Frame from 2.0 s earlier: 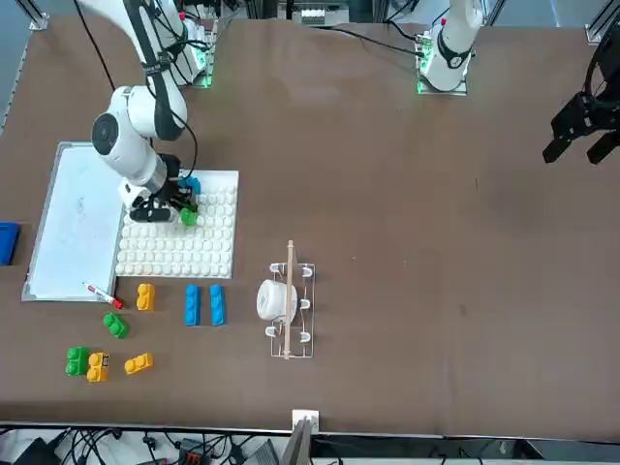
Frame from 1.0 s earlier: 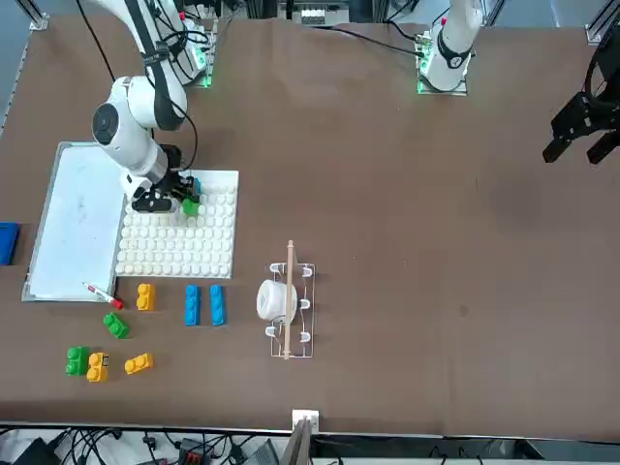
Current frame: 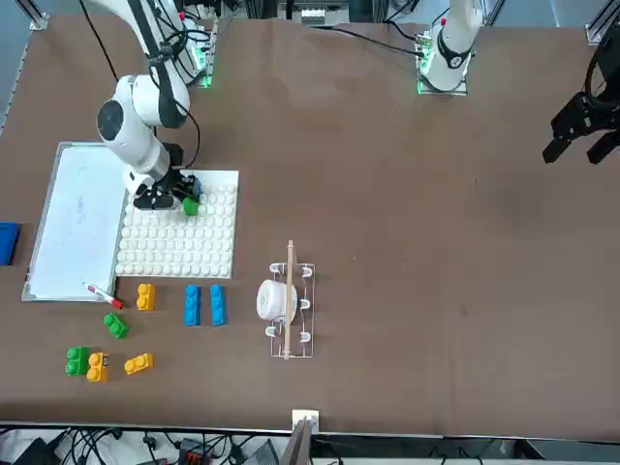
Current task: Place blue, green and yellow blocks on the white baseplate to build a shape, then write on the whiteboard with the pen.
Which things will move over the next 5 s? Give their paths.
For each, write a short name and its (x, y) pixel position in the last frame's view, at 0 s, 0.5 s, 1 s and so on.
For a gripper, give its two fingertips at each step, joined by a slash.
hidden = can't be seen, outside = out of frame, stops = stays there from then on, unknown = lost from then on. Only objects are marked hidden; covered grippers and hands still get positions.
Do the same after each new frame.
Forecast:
left gripper: (181, 201)/(200, 198) (182, 201)/(200, 199) (182, 201)/(201, 200) (182, 201)/(201, 199) (182, 201)/(204, 198) (181, 202)/(206, 201) (169, 219)/(193, 219) (172, 250)/(197, 249) (175, 282)/(202, 279) (179, 301)/(207, 298) (179, 303)/(205, 301)

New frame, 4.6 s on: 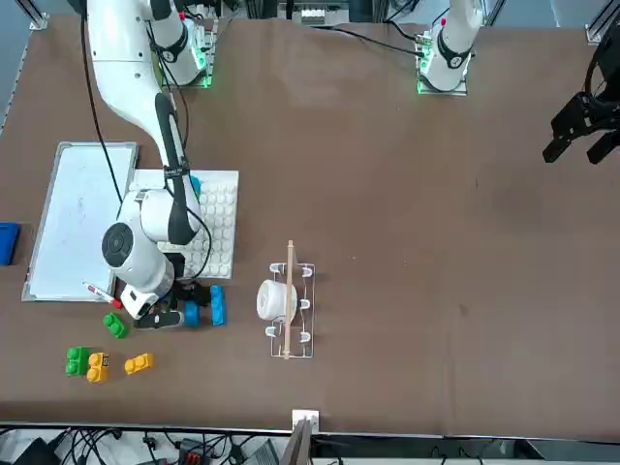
long blue block: (192, 304) (190, 307) (187, 307) (181, 295) (175, 273) (176, 248) (178, 234) (179, 225) (181, 215) stops
left gripper: (180, 302)/(208, 300) (179, 303)/(203, 301) (177, 302)/(197, 299) (170, 292)/(187, 284) (164, 274)/(180, 261) (166, 254)/(178, 238) (170, 242)/(178, 224) (173, 233)/(180, 214) (175, 224)/(181, 204) stops

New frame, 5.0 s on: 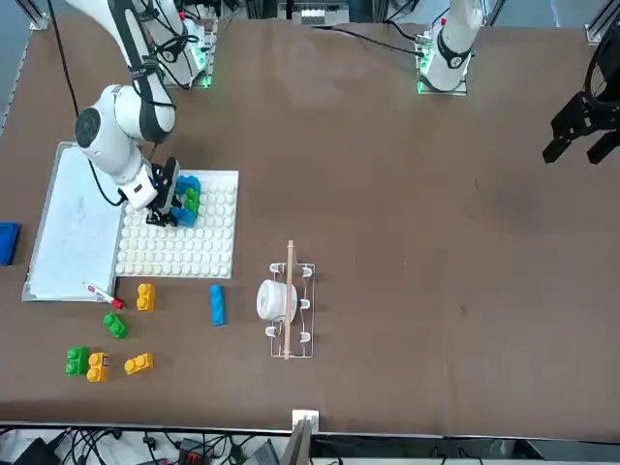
left gripper: (174, 225)/(180, 205) (175, 225)/(181, 206) (176, 227)/(182, 207) (178, 228)/(182, 209) (178, 229)/(183, 210) (178, 230)/(183, 210) (178, 232)/(183, 208) (177, 236)/(183, 204) (159, 252)/(170, 218) (129, 284)/(146, 252) (113, 305)/(138, 282)

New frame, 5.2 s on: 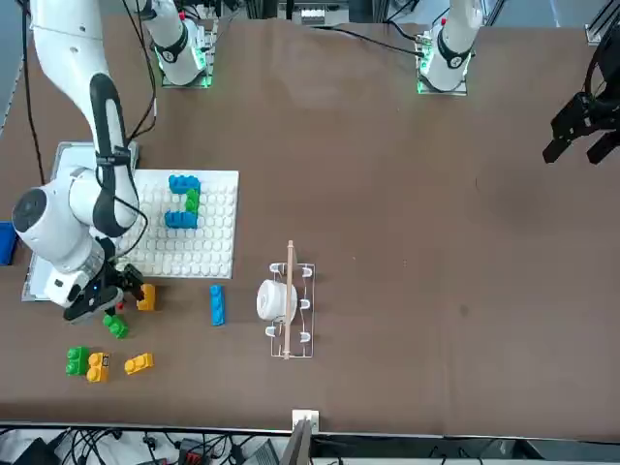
yellow block: (145, 296) (145, 296) (145, 296) (145, 296) (145, 298) (145, 302) (153, 285) (165, 262) (169, 246) (167, 240) (167, 238)
left gripper: (113, 310)/(142, 295) (122, 305)/(151, 300) (129, 302)/(155, 299) (133, 300)/(157, 297) (135, 298)/(157, 295) (134, 301)/(155, 298) (143, 283)/(164, 281) (155, 259)/(175, 258) (158, 243)/(179, 241) (156, 236)/(178, 235) (156, 234)/(177, 233)

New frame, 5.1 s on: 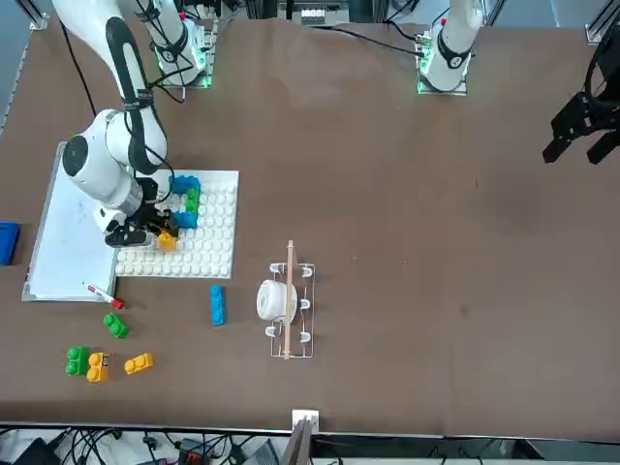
left gripper: (156, 234)/(177, 233) (155, 233)/(176, 232) (155, 233)/(175, 232) (156, 235)/(176, 234) (156, 236)/(177, 236) (157, 237)/(178, 237) (156, 239)/(179, 238) (155, 243)/(181, 242) (153, 245)/(180, 247) (151, 250)/(178, 253) (153, 265)/(184, 267)

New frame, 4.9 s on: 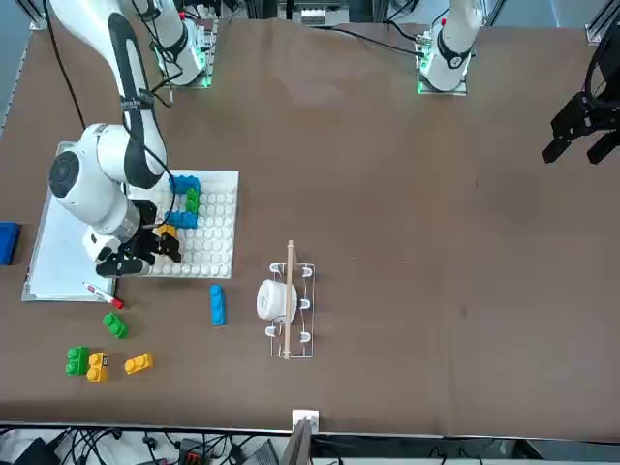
long blue block: (217, 304) (217, 304) (217, 304) (217, 304) (217, 305) (217, 306) (216, 307) (213, 310) (203, 313) (195, 312) (194, 300)
left gripper: (149, 258)/(179, 260) (166, 289)/(197, 290) (194, 310)/(224, 312) (202, 311)/(229, 312) (206, 309)/(230, 309) (207, 306)/(230, 306) (207, 305)/(229, 305) (203, 307)/(225, 306) (193, 310)/(213, 304) (185, 311)/(203, 299) (187, 308)/(197, 288)

